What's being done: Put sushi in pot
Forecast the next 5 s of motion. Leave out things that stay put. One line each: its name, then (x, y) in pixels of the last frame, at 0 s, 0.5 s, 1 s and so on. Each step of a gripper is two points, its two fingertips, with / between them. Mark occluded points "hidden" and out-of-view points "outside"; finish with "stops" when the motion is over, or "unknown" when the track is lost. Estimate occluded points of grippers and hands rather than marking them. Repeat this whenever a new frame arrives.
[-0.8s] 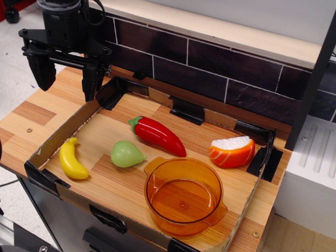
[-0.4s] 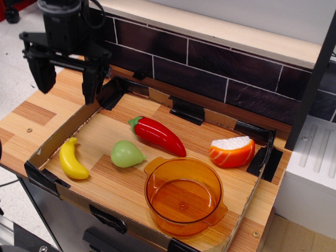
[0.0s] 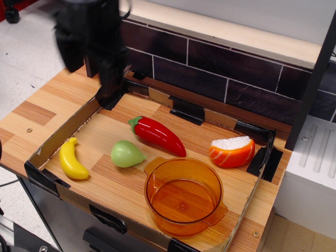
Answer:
orange and white salmon sushi: (232, 152) (232, 152) (232, 152) (232, 152) (232, 150) (233, 147) (222, 154) (208, 162) (195, 170) (189, 180) (188, 192)
black robot gripper: (72, 72)/(107, 98) (118, 88)/(144, 116) (163, 105)/(180, 134) (209, 122)/(217, 152) (221, 130)/(227, 159) (224, 137)/(230, 162) (215, 147)/(216, 172) (202, 157)/(198, 183) (189, 167)/(179, 194) (184, 176)/(173, 202) (185, 183)/(174, 207)

